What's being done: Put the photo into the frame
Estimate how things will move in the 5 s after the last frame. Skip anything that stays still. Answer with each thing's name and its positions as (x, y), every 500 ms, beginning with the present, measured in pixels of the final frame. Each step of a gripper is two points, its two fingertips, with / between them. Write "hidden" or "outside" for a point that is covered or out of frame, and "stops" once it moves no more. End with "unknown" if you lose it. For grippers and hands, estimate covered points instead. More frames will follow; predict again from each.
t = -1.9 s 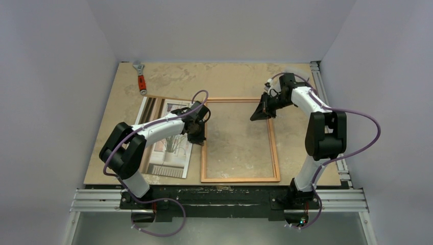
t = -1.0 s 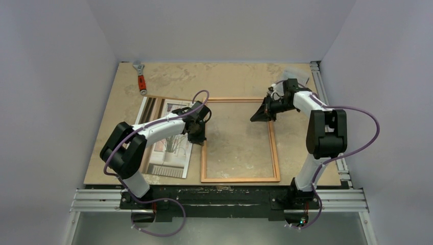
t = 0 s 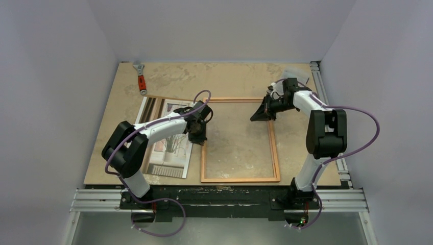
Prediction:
robot's right gripper: (251, 119)/(251, 119) (251, 115)/(251, 115) (251, 118)/(251, 118) (249, 117)/(249, 117) (247, 115)/(247, 115) (245, 110)/(245, 110) (247, 116)/(247, 116) (250, 117)/(250, 117) (249, 118)/(249, 118) (248, 118)/(250, 120) (246, 118)/(252, 122)

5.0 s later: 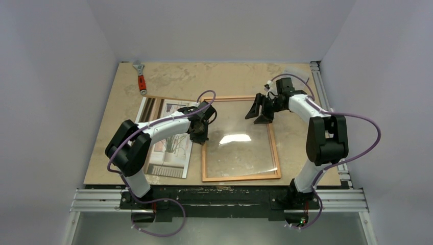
wooden picture frame: (239, 139) (239, 139) (239, 139) (240, 139) (241, 138) (241, 138) (242, 138) (249, 139) stops
clear glazing sheet: (239, 138) (239, 138) (239, 139) (240, 139) (241, 138) (241, 138) (242, 138) (249, 139) stops
robot's left gripper: (202, 143)/(202, 143) (202, 143)/(202, 143) (202, 143)/(202, 143) (202, 143)/(202, 143) (195, 145)/(206, 145) (202, 143)/(205, 143) (205, 144)/(208, 144) (214, 142)/(216, 142) (200, 139)/(216, 139) (175, 144)/(181, 142) (174, 153)/(176, 152)
robot's right gripper: (246, 118)/(253, 122) (249, 121)/(259, 125) (252, 122)/(265, 126) (258, 120)/(272, 124) (258, 121)/(273, 125) (258, 122)/(273, 126) (257, 122)/(272, 126) (257, 120)/(272, 125) (253, 119)/(267, 123) (213, 130)/(227, 130) (196, 142)/(210, 143)

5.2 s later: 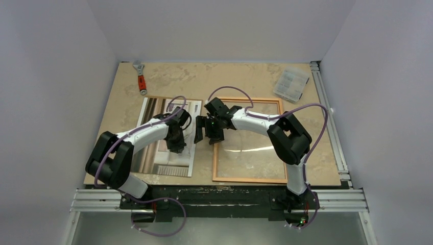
photo of a potted plant: (166, 136) (180, 136) (180, 136) (180, 136) (180, 136) (183, 135) (185, 133) (186, 133) stops
brown backing board: (166, 135) (180, 135) (180, 135) (180, 135) (180, 135) (183, 134) (185, 132) (186, 132) stops
robot's left gripper: (179, 152)/(180, 152) (195, 150)/(197, 150) (156, 146)/(172, 138) (145, 156)/(161, 147) (148, 155)/(163, 148) (150, 155)/(164, 148) (153, 153)/(166, 146) (154, 152)/(166, 146) (154, 152)/(167, 146) (156, 151)/(168, 145) (157, 151)/(169, 144)
robot's right gripper: (195, 142)/(208, 143) (198, 140)/(209, 141) (202, 138)/(214, 139) (201, 139)/(213, 139) (198, 140)/(210, 140) (200, 141)/(212, 141) (199, 140)/(210, 140) (205, 140)/(218, 138) (205, 140)/(217, 139) (199, 137)/(211, 137) (205, 138)/(217, 138)

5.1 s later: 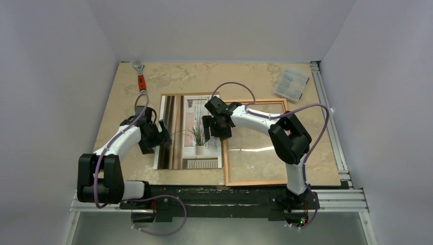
robot's left gripper: (155, 151)/(170, 143) (153, 150)/(168, 144) (161, 145)/(172, 140) (150, 149)/(165, 142) (153, 151)/(165, 146) (156, 150)/(162, 148) (157, 146)/(162, 144) (154, 149)/(157, 147) (153, 147)/(155, 147) (156, 152)/(162, 151) (154, 155)/(172, 149)
robot's right gripper: (207, 140)/(219, 139) (208, 140)/(221, 139) (205, 141)/(217, 140) (206, 142)/(219, 141) (206, 144)/(217, 144) (211, 143)/(218, 143) (215, 143)/(219, 143) (217, 143)/(218, 143) (209, 143)/(218, 143) (210, 143)/(214, 143) (210, 145)/(210, 145)

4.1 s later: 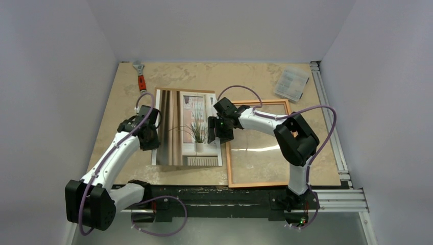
robot's left gripper: (153, 148)/(155, 148) (154, 154)/(169, 149) (153, 155)/(171, 149) (151, 155)/(168, 148) (147, 157)/(165, 149) (152, 155)/(168, 149) (152, 151)/(166, 145) (161, 152)/(163, 151) (165, 155)/(165, 155) (164, 152)/(164, 152) (160, 153)/(171, 148)
robot's right gripper: (208, 143)/(218, 143) (210, 145)/(211, 145) (210, 145)/(212, 145) (208, 145)/(214, 145) (208, 145)/(214, 145) (205, 144)/(212, 145) (206, 144)/(213, 145) (213, 141)/(221, 141) (213, 141)/(224, 139) (210, 143)/(223, 140) (214, 139)/(227, 137)

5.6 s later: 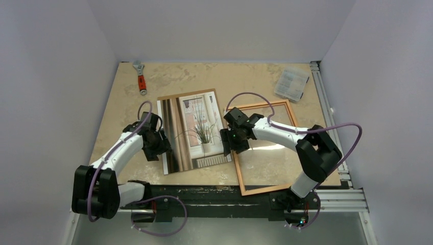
robot's left gripper: (159, 159)/(170, 153) (160, 158)/(171, 152) (161, 159)/(171, 154) (161, 159)/(171, 154) (161, 159)/(171, 154) (161, 159)/(171, 154) (161, 159)/(171, 154) (161, 159)/(170, 155) (161, 159)/(170, 155) (162, 158)/(171, 153) (171, 150)/(177, 147)
robot's right gripper: (225, 155)/(234, 154) (223, 160)/(232, 158) (217, 171)/(227, 168) (217, 167)/(230, 166) (217, 163)/(229, 162) (215, 160)/(226, 159) (215, 148)/(224, 151) (217, 149)/(226, 153) (216, 150)/(226, 153) (211, 151)/(220, 154) (207, 150)/(215, 154)

